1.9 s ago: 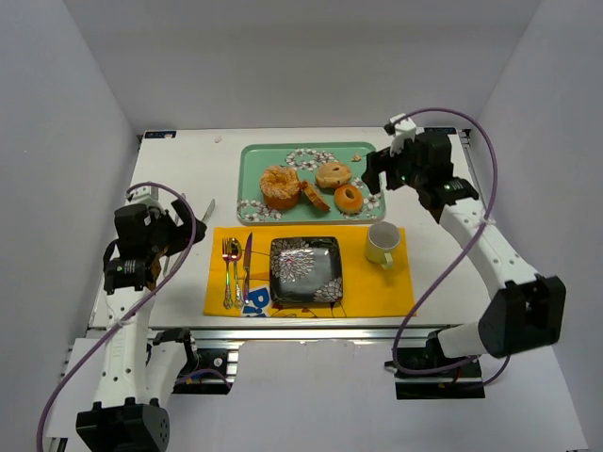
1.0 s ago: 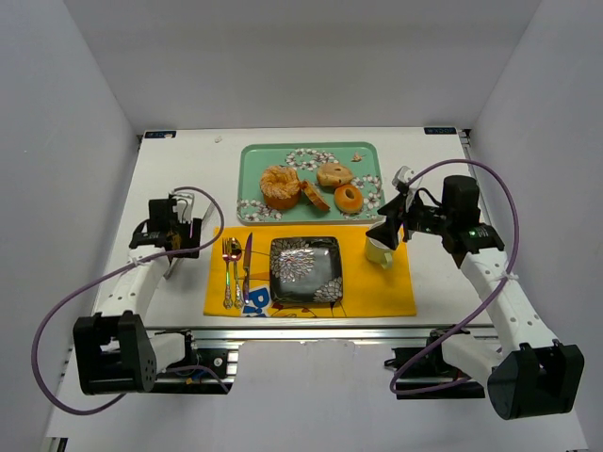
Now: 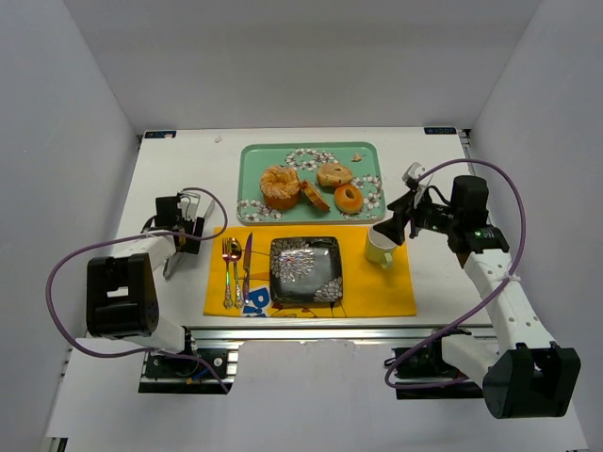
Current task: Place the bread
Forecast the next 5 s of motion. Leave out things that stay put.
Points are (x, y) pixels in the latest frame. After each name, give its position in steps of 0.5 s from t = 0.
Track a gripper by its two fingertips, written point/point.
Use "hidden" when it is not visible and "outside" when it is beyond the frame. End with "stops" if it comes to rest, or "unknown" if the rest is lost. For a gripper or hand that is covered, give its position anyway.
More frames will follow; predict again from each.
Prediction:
metal tongs: (185, 235) (188, 236) (190, 236) (190, 236) (192, 235) (189, 230) (192, 173) (227, 189) (232, 186) (238, 188) (246, 194)
robot's left gripper: (169, 241)/(192, 246) (176, 249)/(198, 253) (179, 247)/(199, 248) (174, 247)/(195, 249) (178, 246)/(199, 250) (190, 248)/(194, 249) (194, 189)/(198, 189) (223, 200)/(231, 197) (232, 201)/(241, 198) (229, 197)/(240, 194) (240, 208)/(251, 204)
robot's right gripper: (373, 226)/(386, 207) (381, 220)/(395, 202) (386, 220)/(400, 202) stops

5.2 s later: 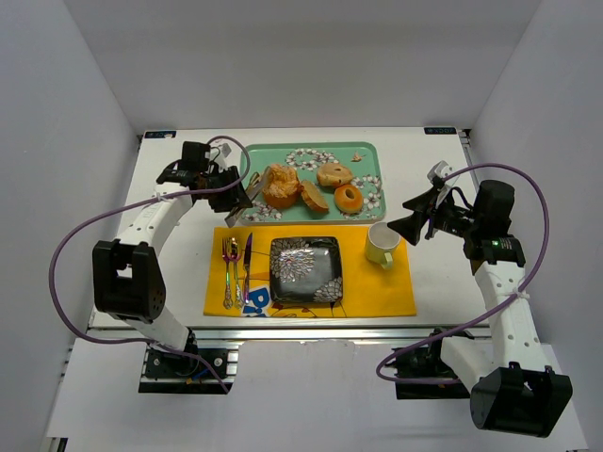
metal tongs: (249, 196) (244, 191) (239, 188) (252, 254) (251, 257) (246, 238) (258, 218) (267, 212) (270, 215) (263, 195) (257, 231)
large round bread: (280, 186) (279, 185) (285, 169) (303, 246) (301, 257) stops
bread slice: (314, 196) (313, 196) (302, 201) (302, 201) (302, 201) (302, 201) (302, 201) (304, 201) (306, 201) (306, 164) (307, 195)
robot's left gripper: (241, 208)/(252, 205) (242, 202)/(247, 201) (235, 195)/(240, 194) (246, 263)/(251, 262) (241, 267)/(250, 266) (236, 245)/(246, 244) (253, 219)/(262, 215) (261, 223)/(269, 218) (266, 224)/(269, 222) (262, 201)/(264, 199) (249, 253)/(252, 252)

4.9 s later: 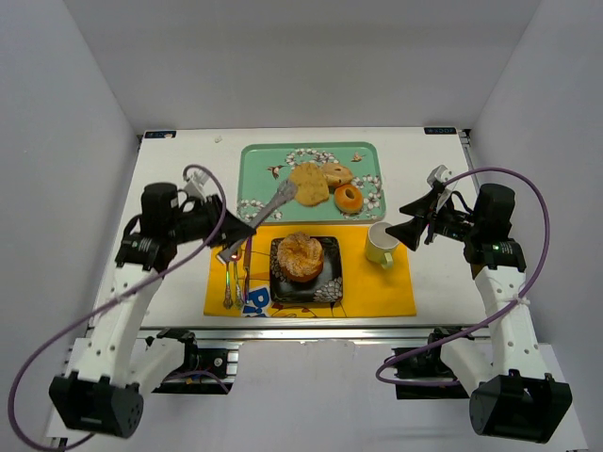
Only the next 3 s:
metal tongs: (258, 220) (254, 255) (249, 275) (235, 267) (196, 225) (185, 216) (188, 220)
bread slice: (308, 184) (305, 223) (302, 247) stops
robot's left gripper: (253, 232)/(255, 230) (246, 284)/(249, 282) (242, 287)/(251, 282) (230, 280)/(239, 275) (200, 233)/(204, 232) (177, 223)/(182, 223) (175, 233)/(197, 233)

